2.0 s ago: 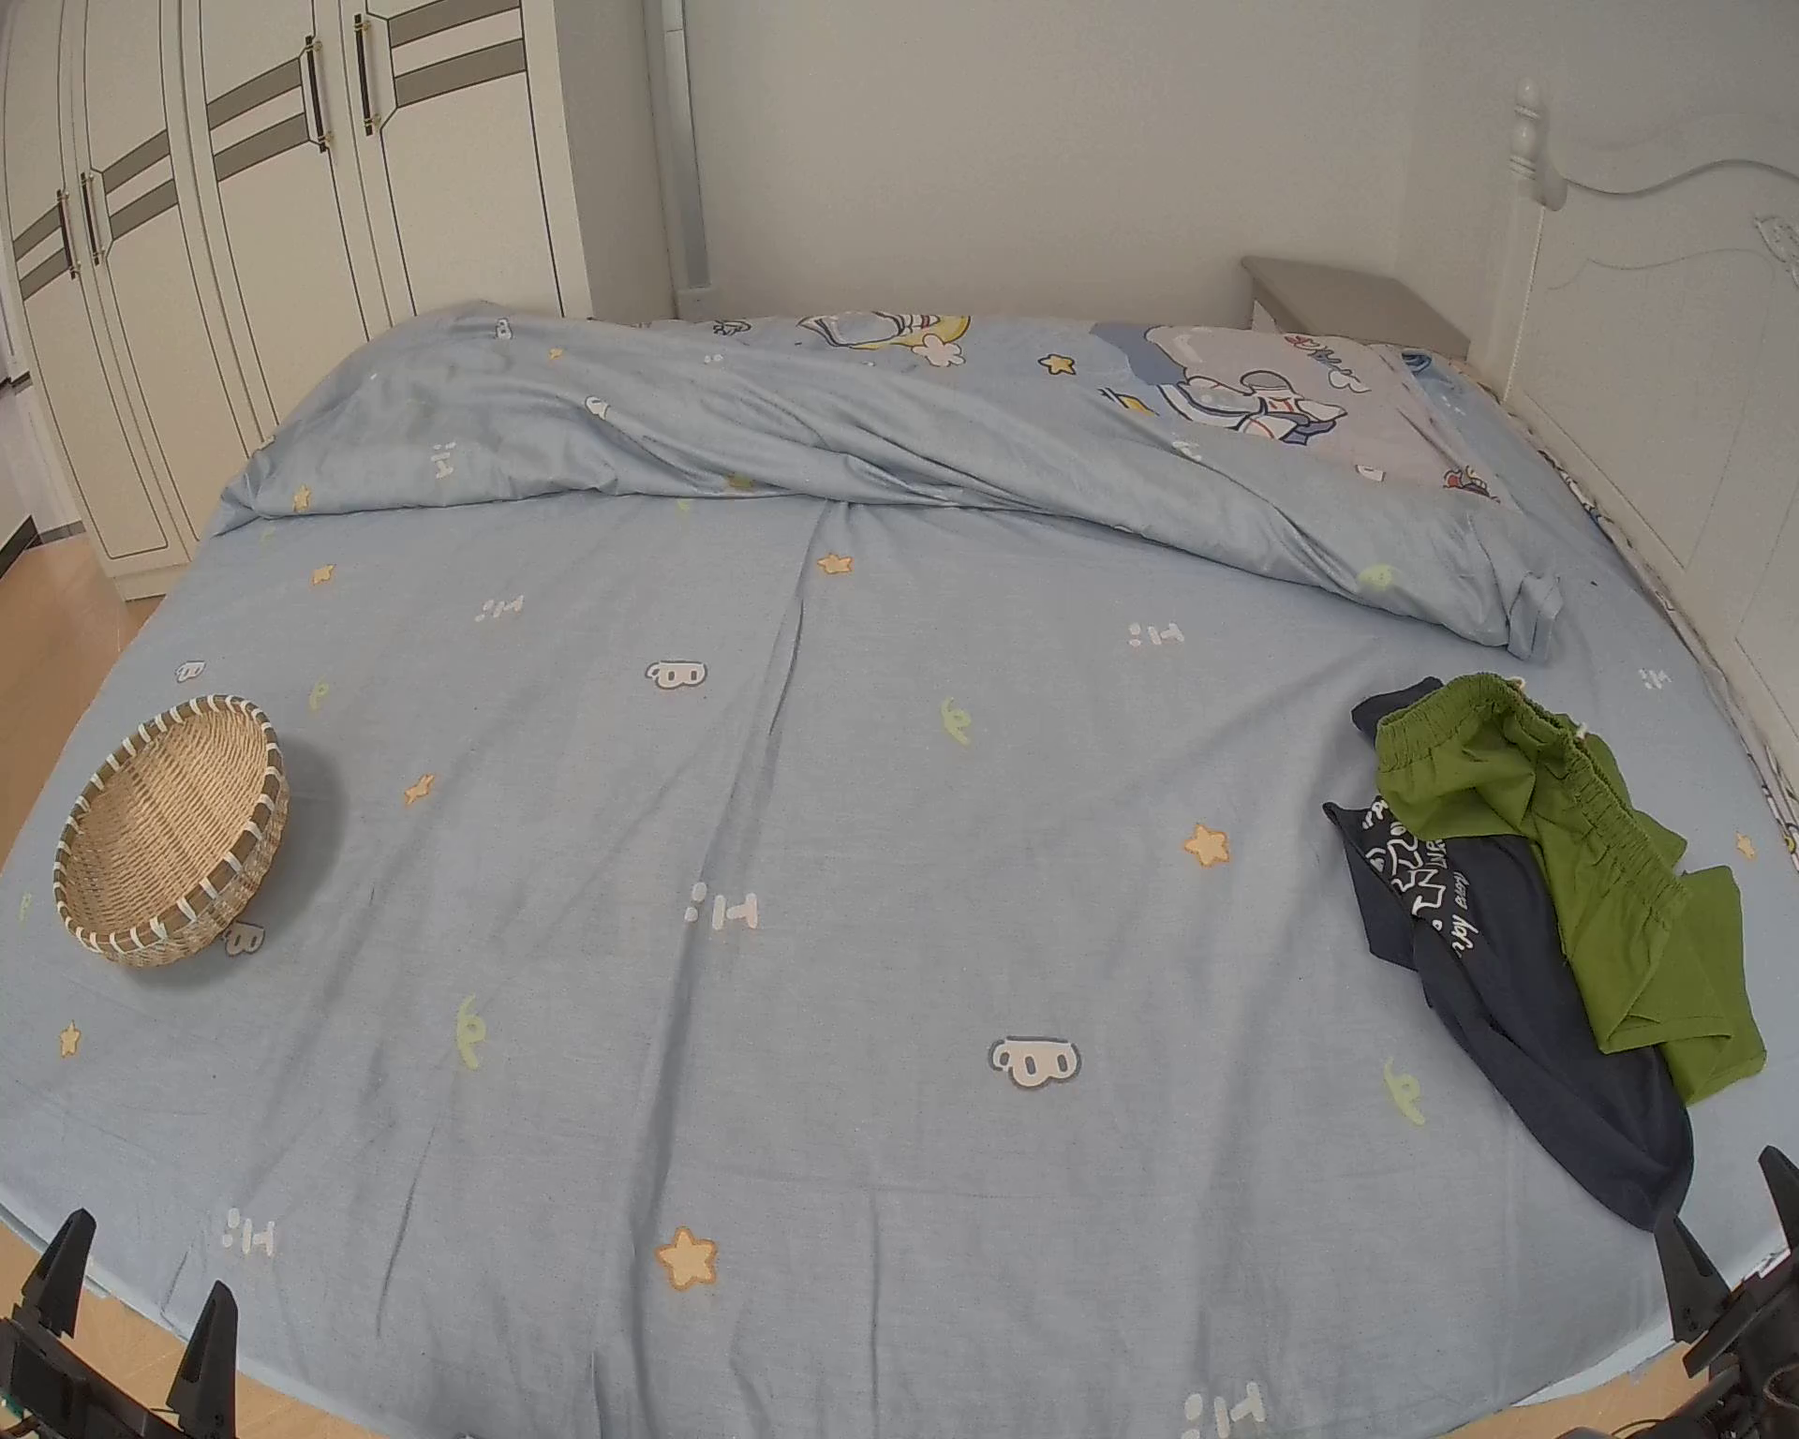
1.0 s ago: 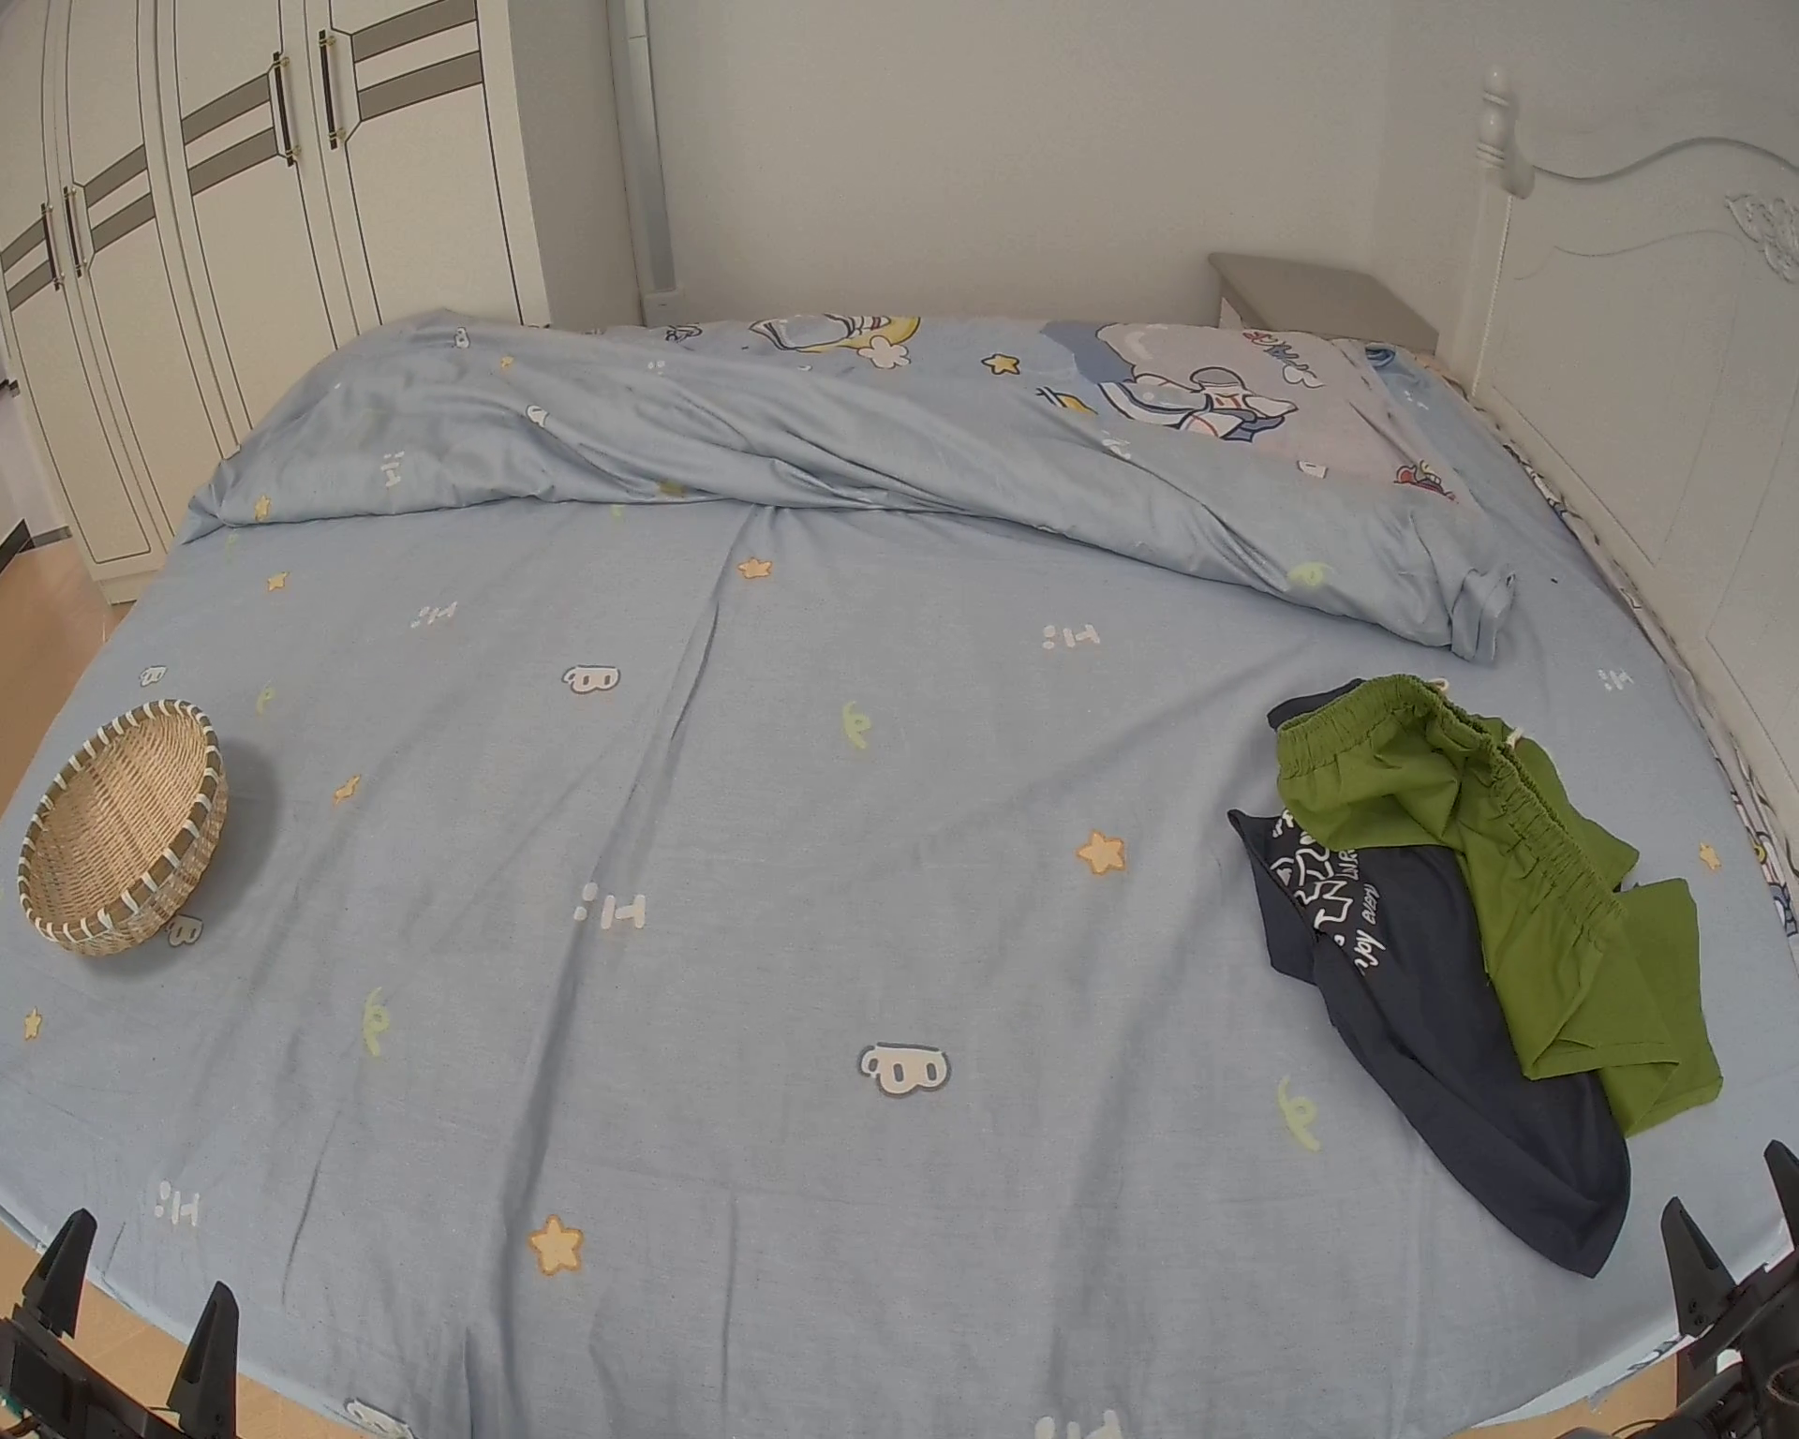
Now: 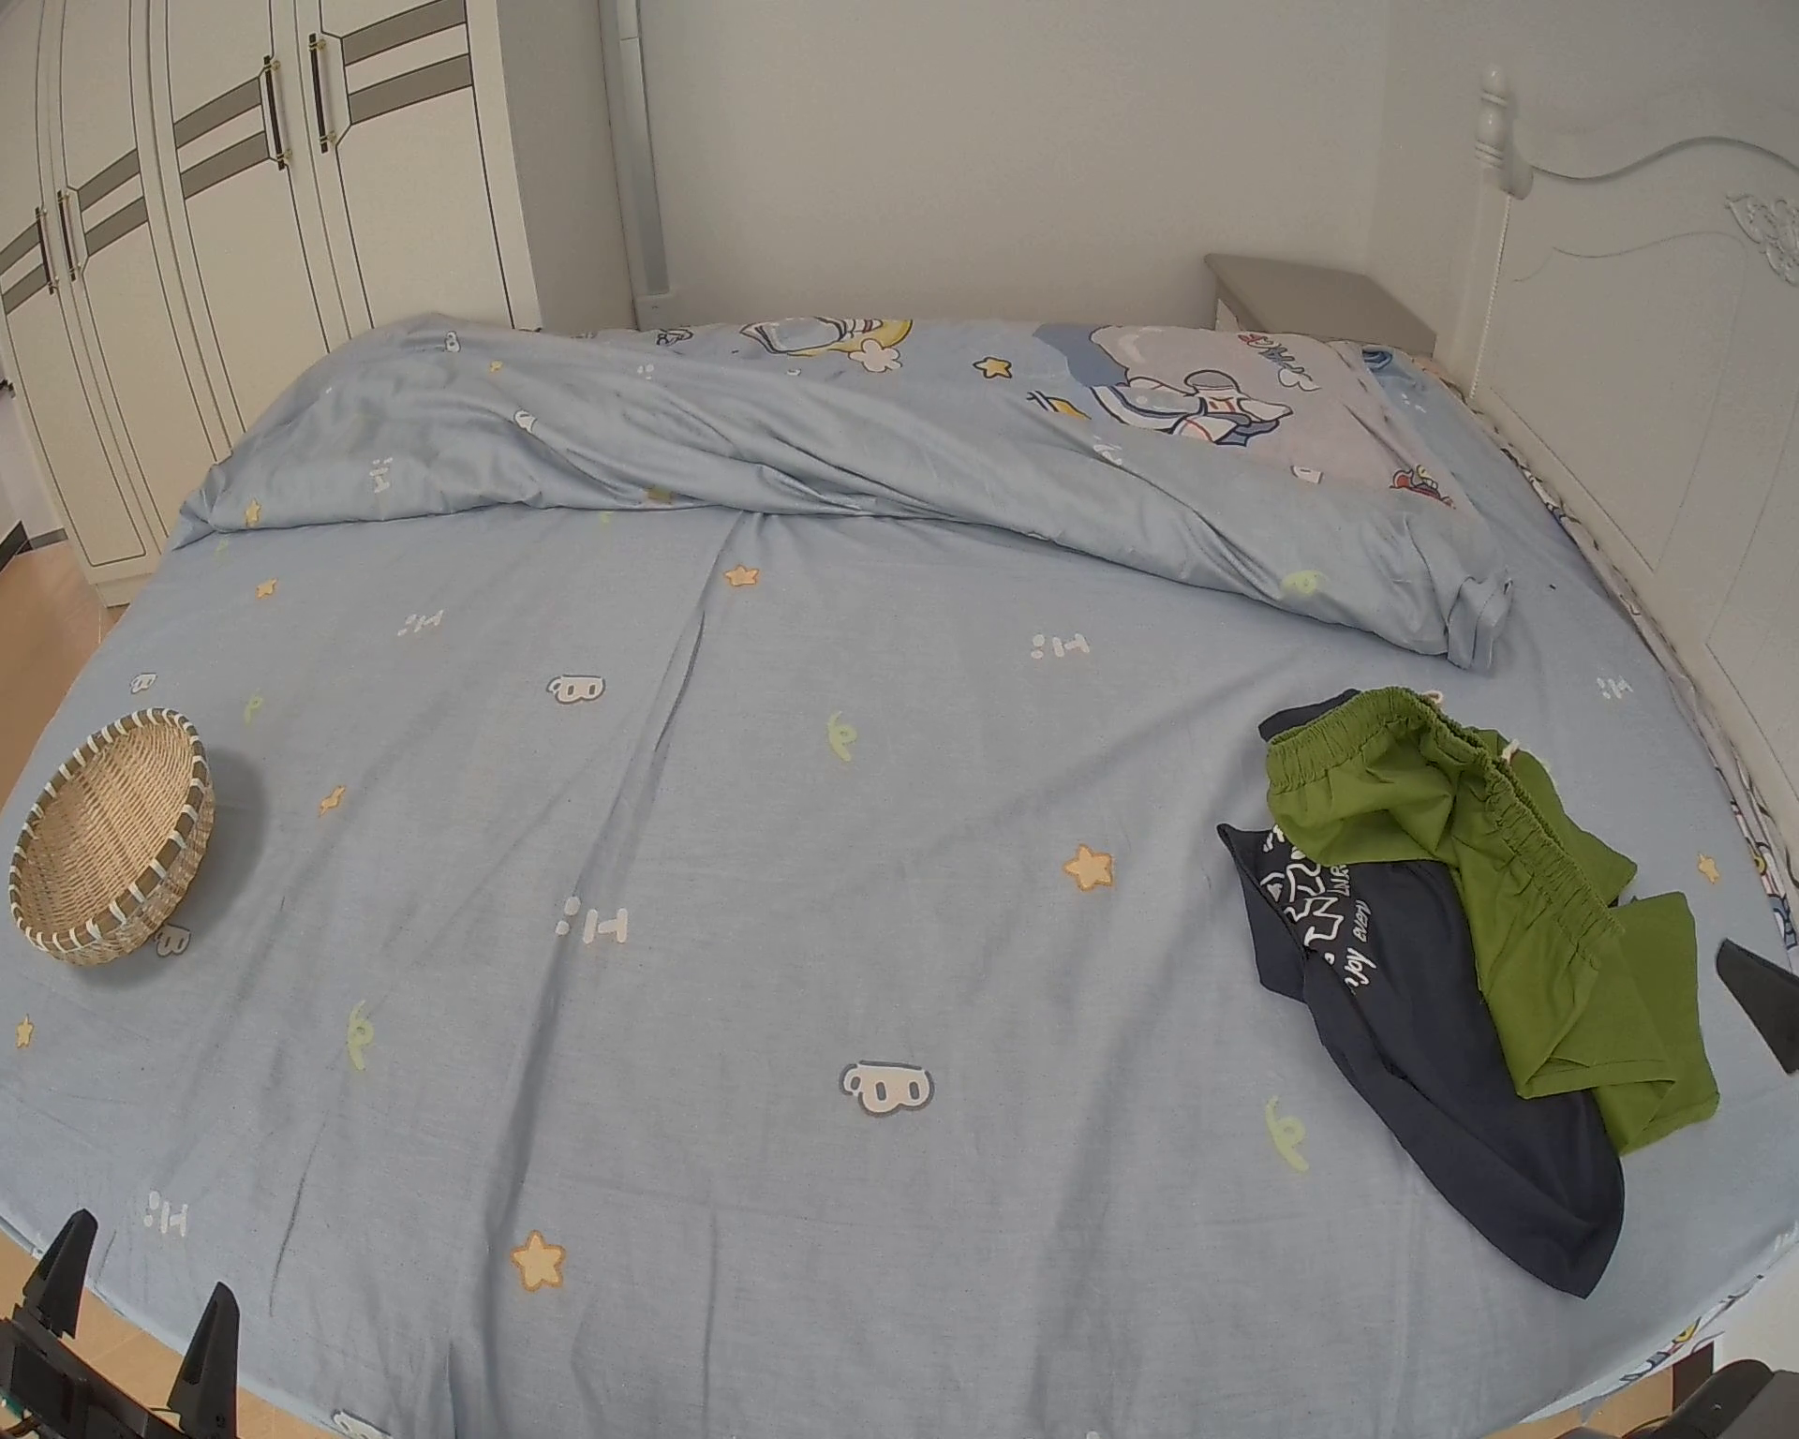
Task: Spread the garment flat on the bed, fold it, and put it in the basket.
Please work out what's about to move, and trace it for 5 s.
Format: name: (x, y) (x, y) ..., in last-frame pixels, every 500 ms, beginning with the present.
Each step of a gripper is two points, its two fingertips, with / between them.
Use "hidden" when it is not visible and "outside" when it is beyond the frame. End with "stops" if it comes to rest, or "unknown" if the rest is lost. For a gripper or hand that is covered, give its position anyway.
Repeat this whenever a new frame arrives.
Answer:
green shorts: (1512, 896) (1512, 896) (1512, 896) (1512, 896) (1516, 896) (1511, 888) (1487, 894) (1464, 912) (1436, 926) (1338, 935) (1192, 959)
right gripper: (1720, 942)/(1765, 972) (1521, 717)/(1546, 734) (1432, 735)/(1452, 757) (1429, 760)/(1445, 780) (1453, 774)/(1462, 788) (1456, 761)/(1462, 772) (1405, 773)/(1412, 784) (1345, 800)/(1353, 811) (1281, 807)/(1290, 818) (1125, 793)/(1134, 804) (877, 779)/(885, 790)

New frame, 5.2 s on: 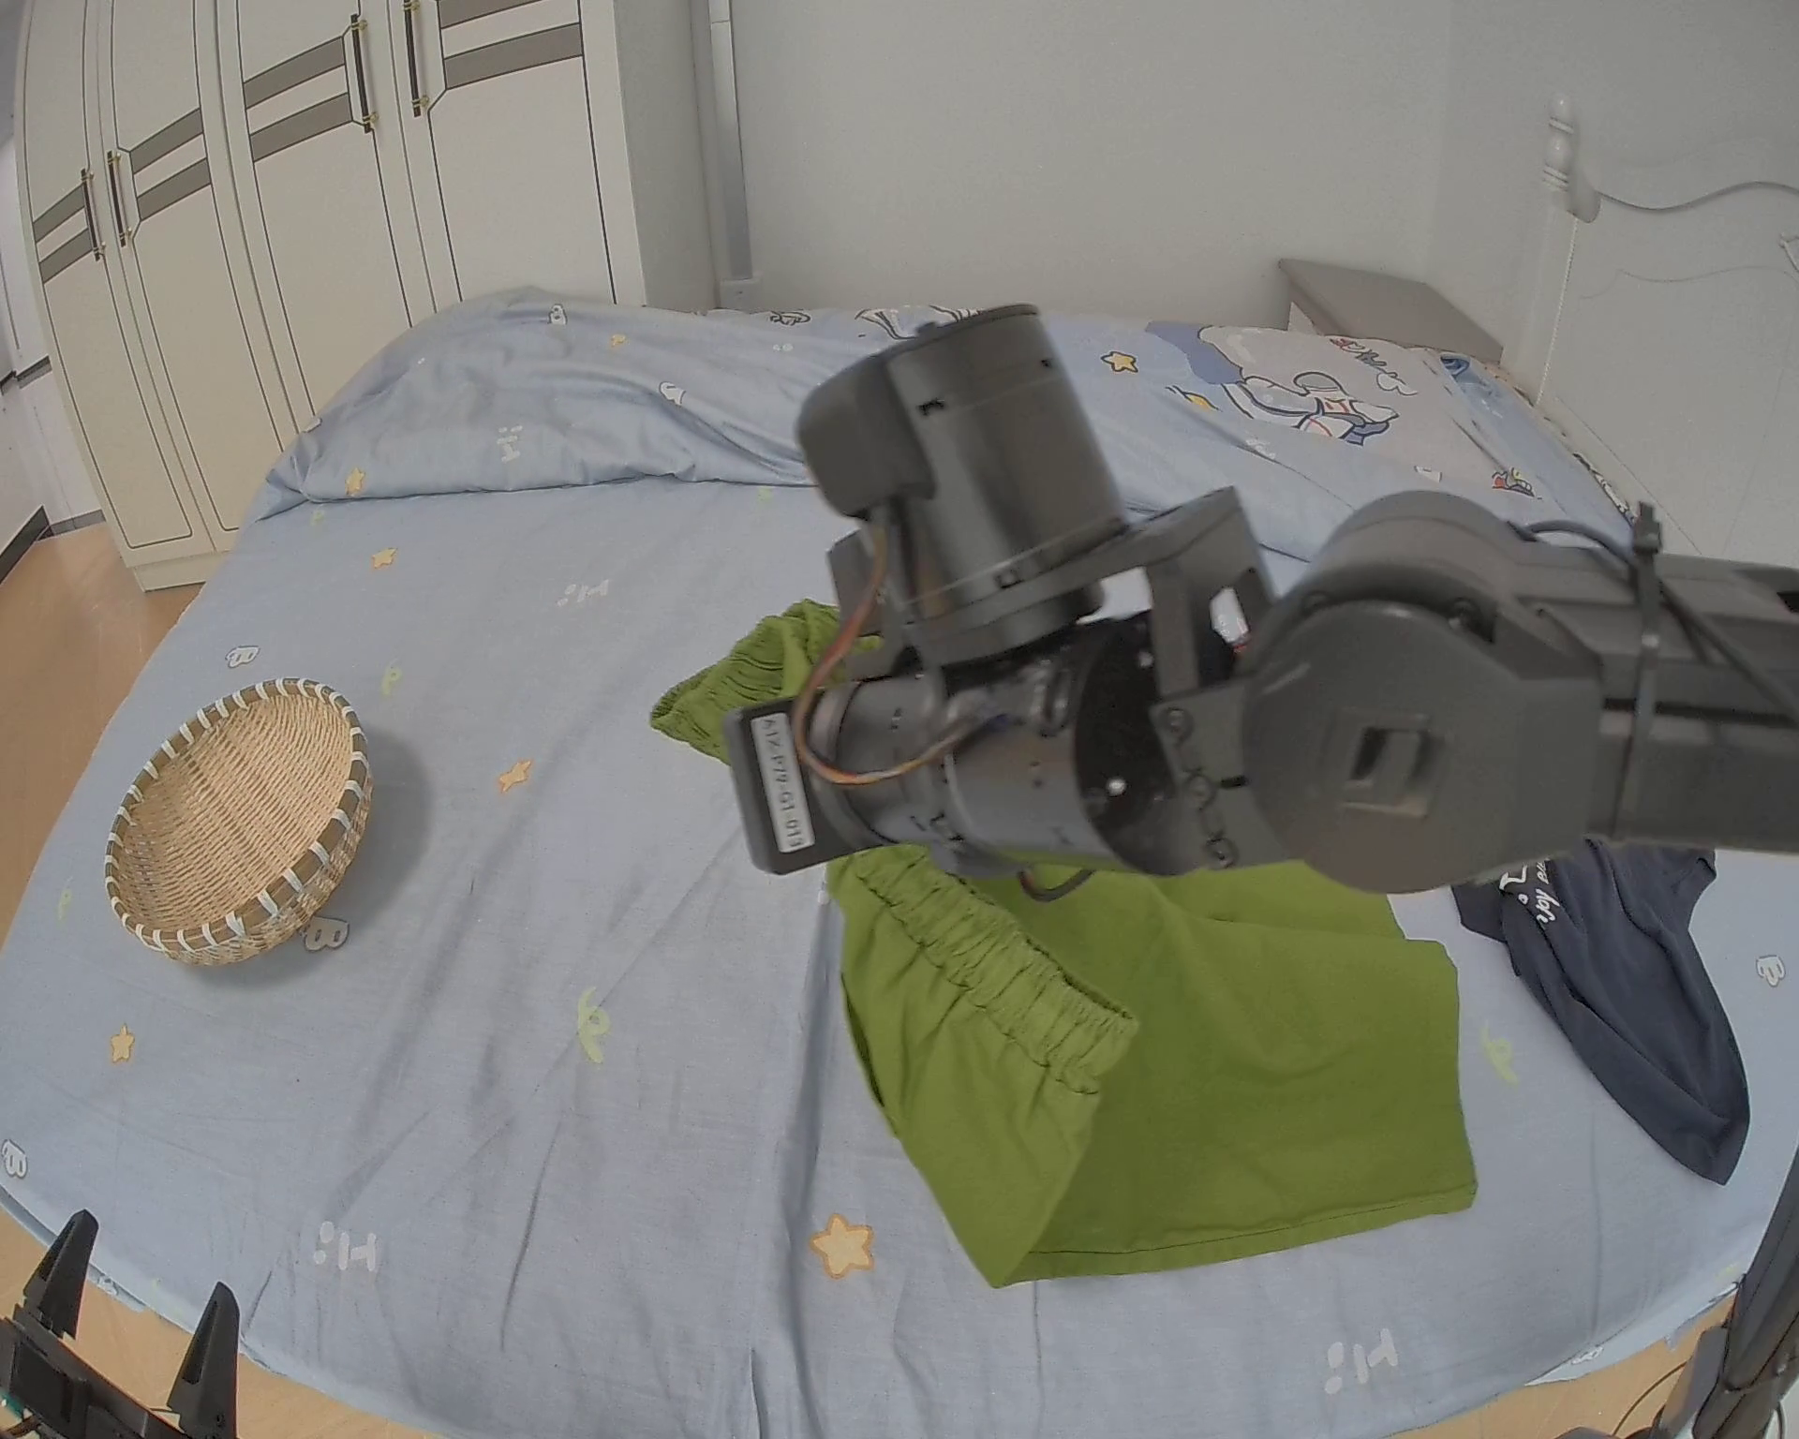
green shorts: (1121, 972) (1104, 1015) (1094, 1040) (1096, 1041) (1098, 1042) (1099, 1043) (1099, 1043) (1099, 1043) (1099, 1025) (1099, 1007) (1099, 989)
left gripper: (84, 1211)/(225, 1284) (84, 1211)/(225, 1284) (84, 1211)/(225, 1284) (84, 1211)/(225, 1284) (84, 1211)/(225, 1284) (115, 1209)/(246, 1282) (166, 1206)/(282, 1279) (216, 1203)/(318, 1276) (296, 1205)/(427, 1279) (376, 1207)/(537, 1282) (455, 1208)/(647, 1284)
right gripper: (753, 773)/(762, 784) (783, 1038)/(793, 1048) (802, 1169)/(820, 1184) (805, 1099)/(838, 1130) (808, 1029)/(856, 1076) (939, 1007)/(986, 1051) (1154, 1018)/(1190, 1047) (1369, 1029)/(1394, 1043) (1377, 1026)/(1403, 1039) (1386, 1023)/(1411, 1035) (1394, 1020)/(1420, 1031)

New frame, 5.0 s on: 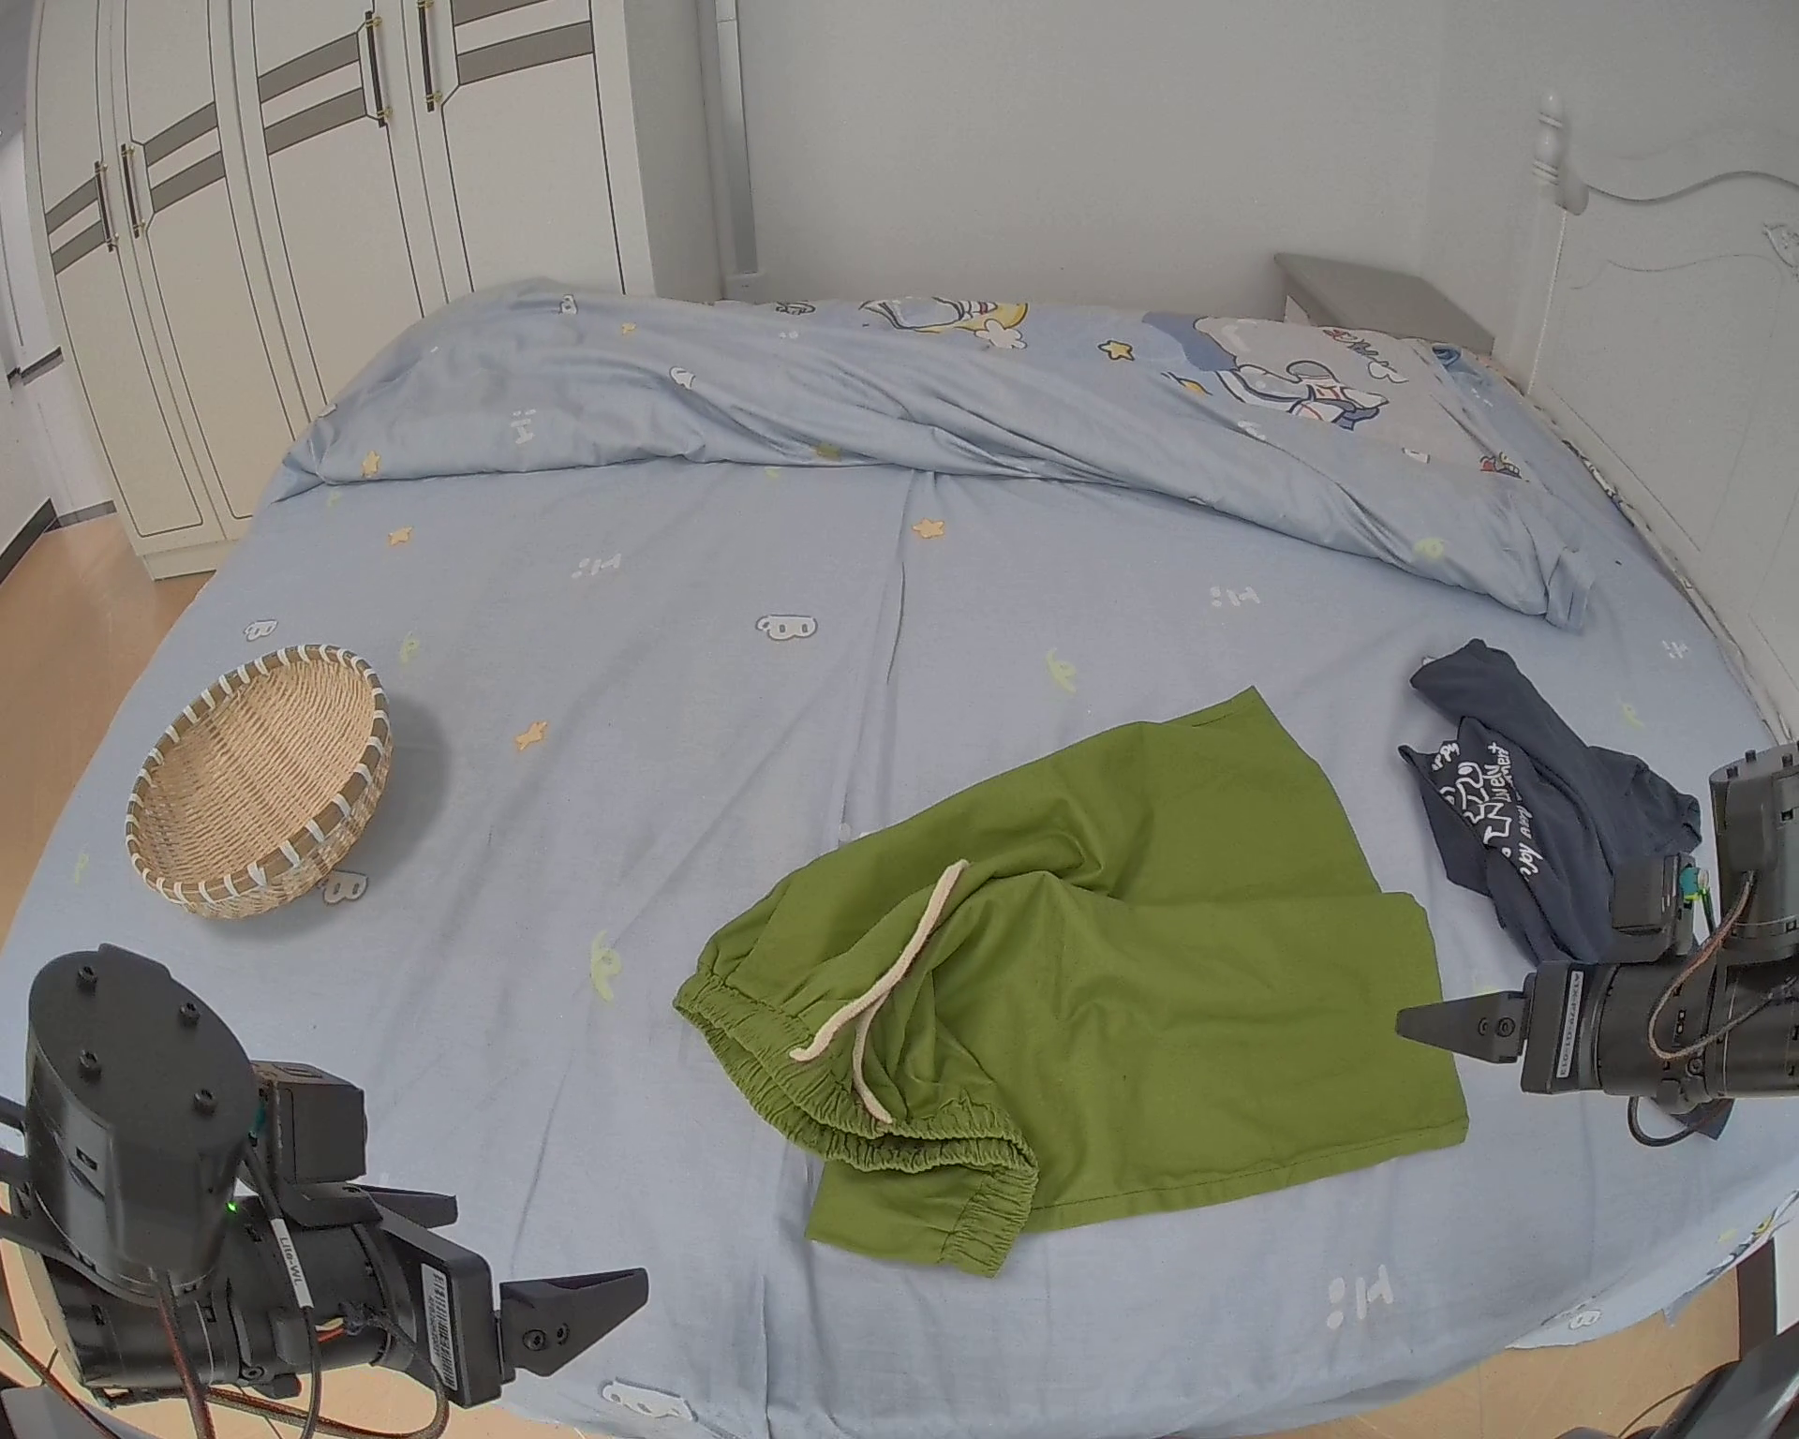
green shorts: (1099, 989) (1059, 984) (1006, 980) stops
left gripper: (455, 1208)/(647, 1284) (472, 1206)/(666, 1287) (518, 1212)/(710, 1245) (626, 1232)/(811, 1245) (730, 1256)/(908, 1289) (696, 1249)/(876, 1293) (675, 1232)/(851, 1266) (704, 1234)/(905, 1243) (742, 1225)/(969, 1209) (779, 1177)/(1036, 1143) (715, 1160)/(961, 1130)
right gripper: (1394, 1020)/(1420, 1031) (1392, 1022)/(1418, 1033) (1391, 1023)/(1417, 1034) (1384, 1034)/(1409, 1044) (1373, 1049)/(1399, 1058) (1367, 1054)/(1393, 1063) (1358, 1057)/(1384, 1065) (1349, 1055)/(1374, 1065) (1340, 1056)/(1365, 1067) stops

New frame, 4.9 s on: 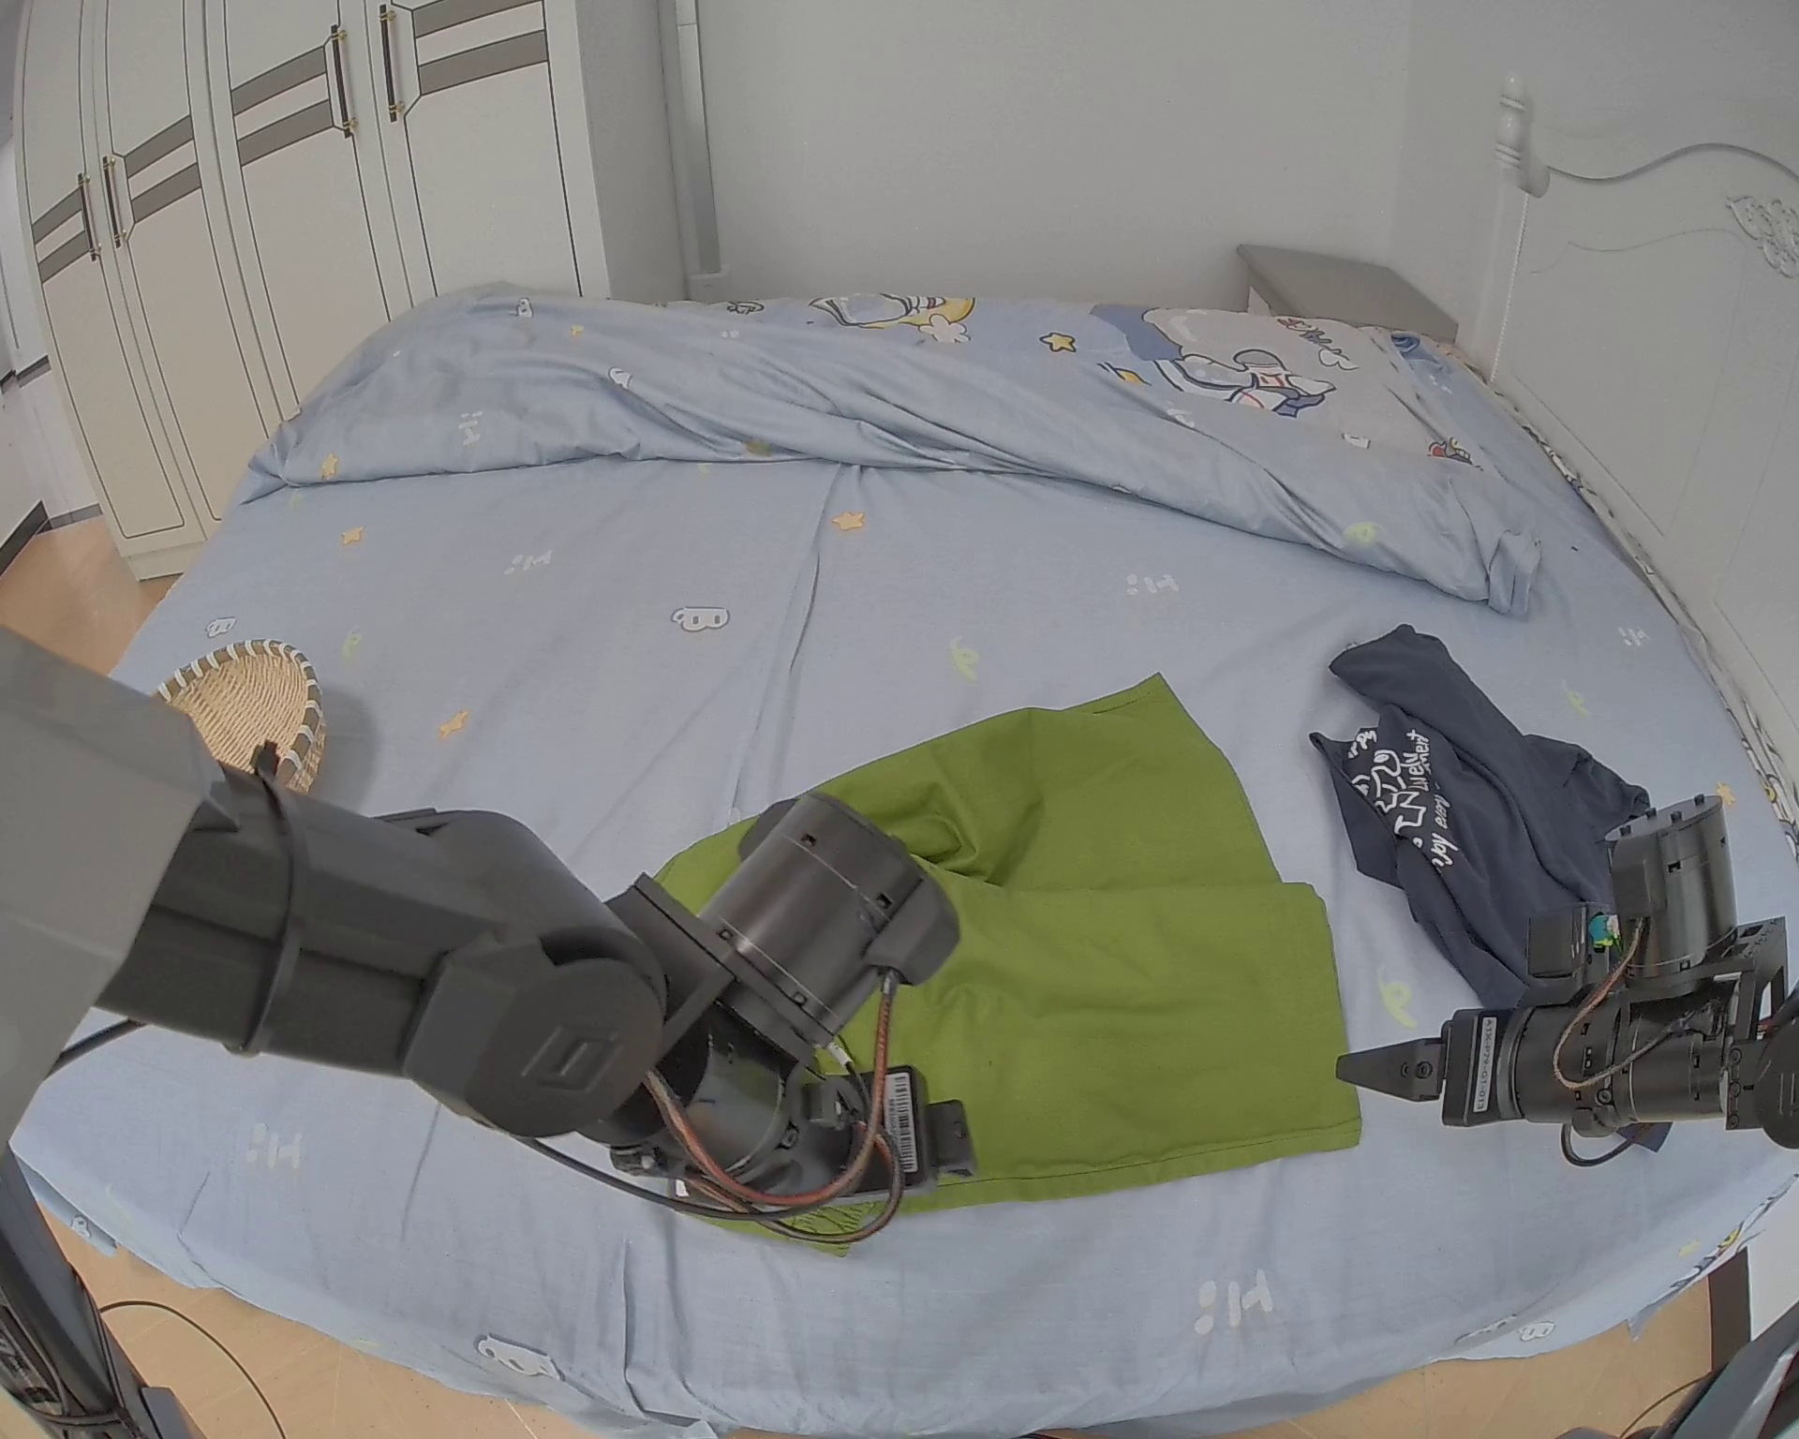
green shorts: (992, 975) (992, 975) (992, 975) (992, 975) (988, 973) (974, 972) (954, 977) (941, 976) stops
left gripper: (711, 1164)/(961, 1138) (729, 1145)/(957, 1098) (749, 1135)/(962, 1081) (777, 1124)/(952, 1080) (793, 1103)/(860, 1082) (709, 1084)/(742, 1071) (585, 1072)/(614, 1065) (489, 1093)/(576, 1060) (508, 1114)/(608, 1070) (549, 1123)/(625, 1091) (557, 1126)/(618, 1101)
right gripper: (1335, 1065)/(1360, 1074) (1333, 1065)/(1358, 1074) (1330, 1069)/(1355, 1077) (1327, 1074)/(1352, 1083) (1326, 1078)/(1351, 1086) (1324, 1079)/(1349, 1088) (1324, 1082)/(1349, 1091) (1322, 1088)/(1348, 1097) (1328, 1106)/(1350, 1112) (1335, 1117)/(1354, 1123) (1339, 1120)/(1357, 1126)

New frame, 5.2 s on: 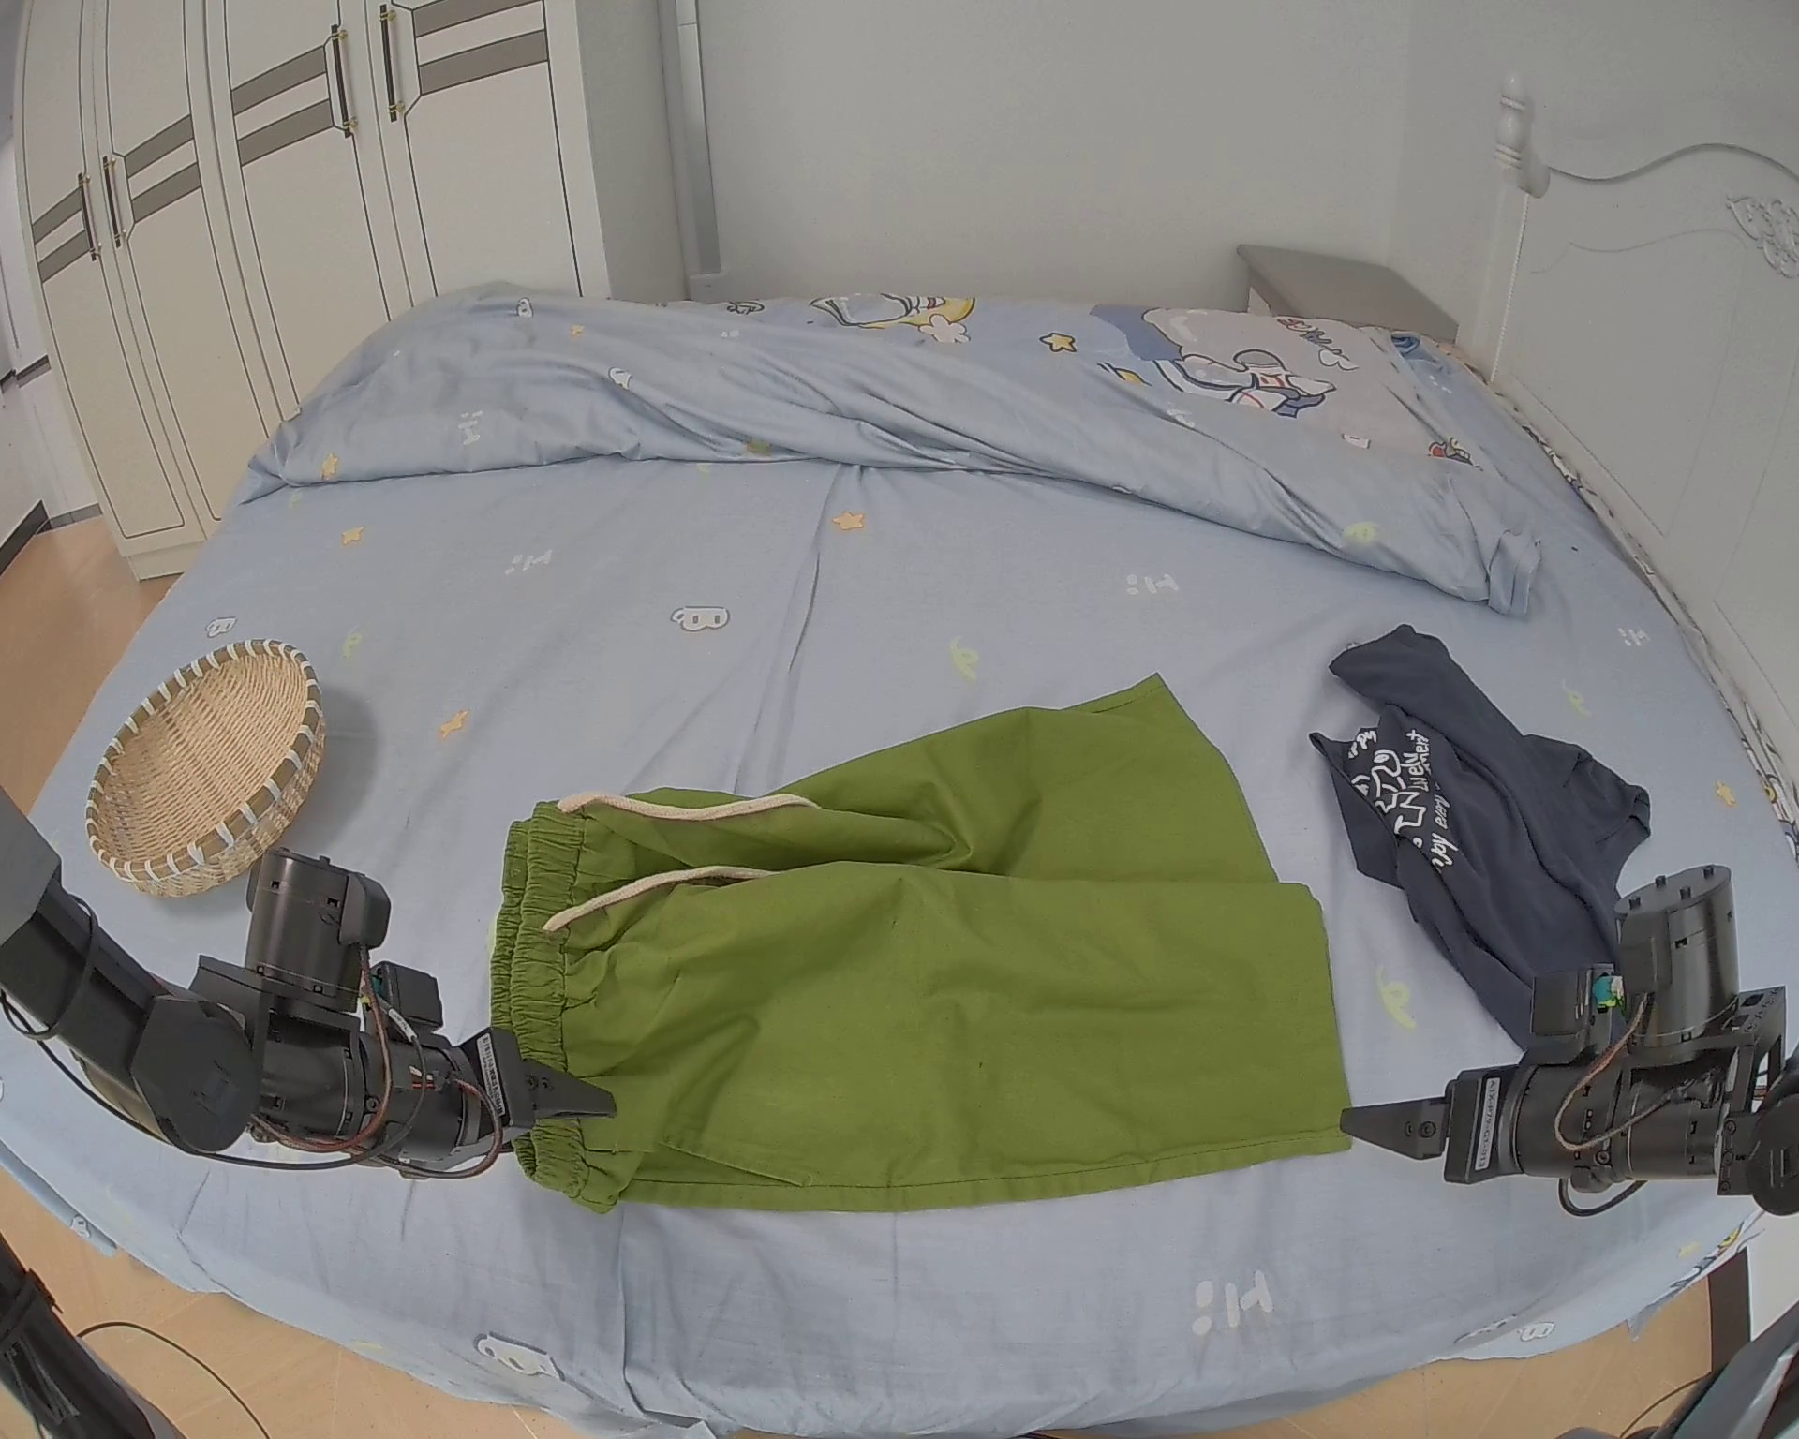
green shorts: (939, 975) (932, 973) (912, 979) (906, 983) (902, 985) (897, 986) (897, 991) (897, 1010) (903, 1029) stops
left gripper: (559, 1127)/(616, 1105) (527, 1122)/(557, 1109) (491, 1106)/(512, 1094) (483, 1111)/(503, 1099) (478, 1113)/(498, 1102) (471, 1113)/(491, 1102) (463, 1117)/(482, 1108) (445, 1134)/(463, 1126) (441, 1151)/(458, 1143) (413, 1172)/(483, 1136) (368, 1048)/(427, 967)
right gripper: (1341, 1121)/(1358, 1127) (1331, 1121)/(1348, 1127) (1296, 1124)/(1313, 1129) (1240, 1129)/(1259, 1134) (1236, 1134)/(1251, 1140) (1246, 1140)/(1256, 1146) (1261, 1141)/(1270, 1147) (1290, 1182)/(1298, 1187) (1319, 1221)/(1328, 1227) (1301, 1228)/(1321, 1231) (1307, 1178)/(1332, 1180)

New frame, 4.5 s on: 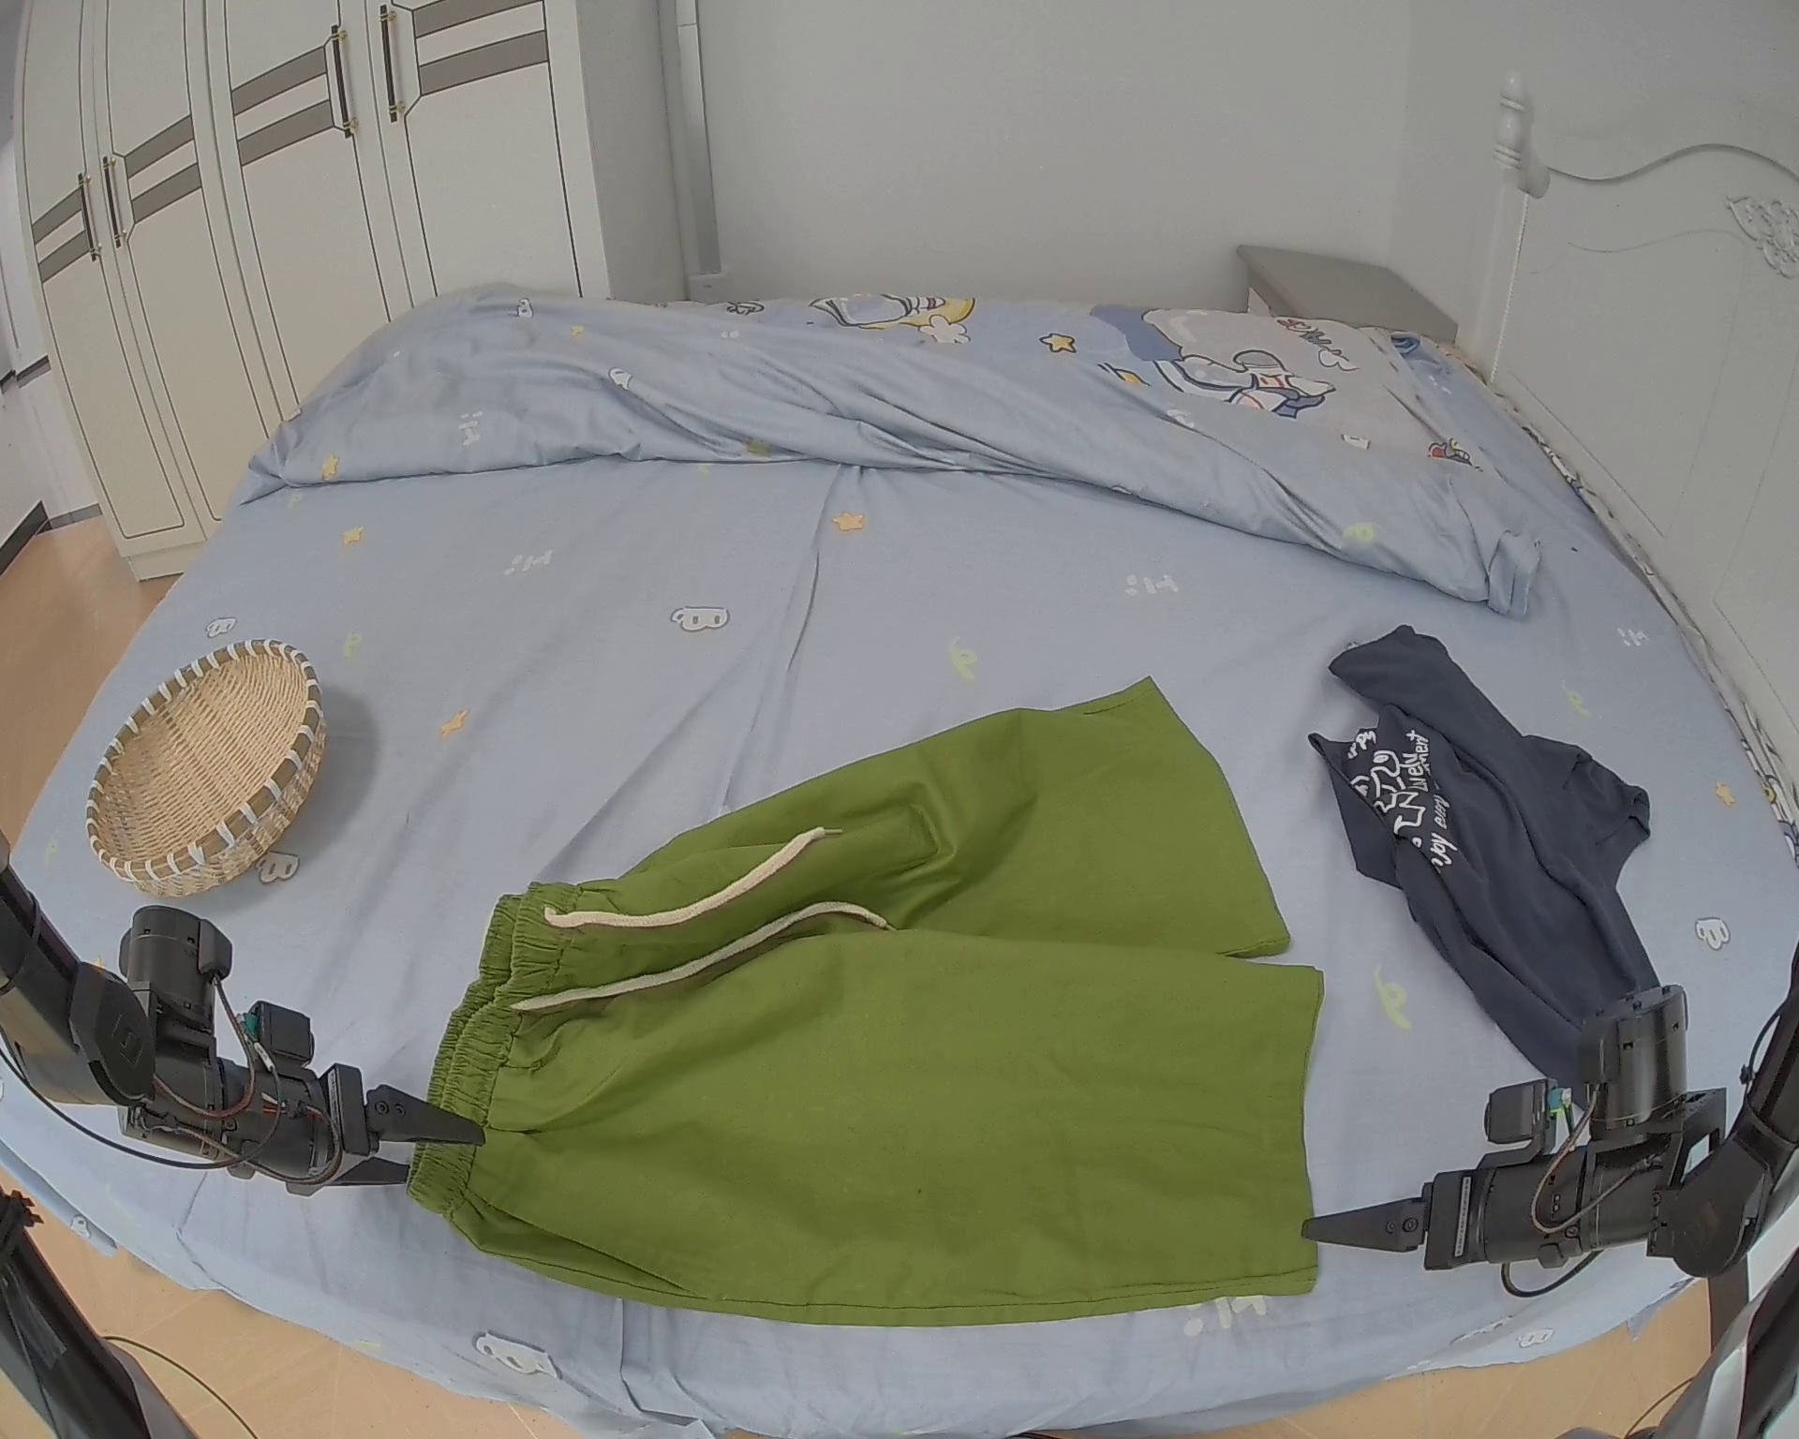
left gripper: (413, 1172)/(483, 1136) (368, 1048)/(427, 967) (439, 1006)/(486, 938) (509, 964)/(545, 909) (579, 922)/(604, 880) (651, 978)/(664, 966) (679, 1010)/(693, 999) (620, 994)/(649, 949) (525, 969)/(579, 867) (501, 975)/(564, 853) (534, 992)/(593, 866)
right gripper: (1301, 1228)/(1321, 1231) (1307, 1178)/(1332, 1180) (1317, 1141)/(1341, 1145) (1326, 1105)/(1349, 1109) (1335, 1068)/(1358, 1074) stops

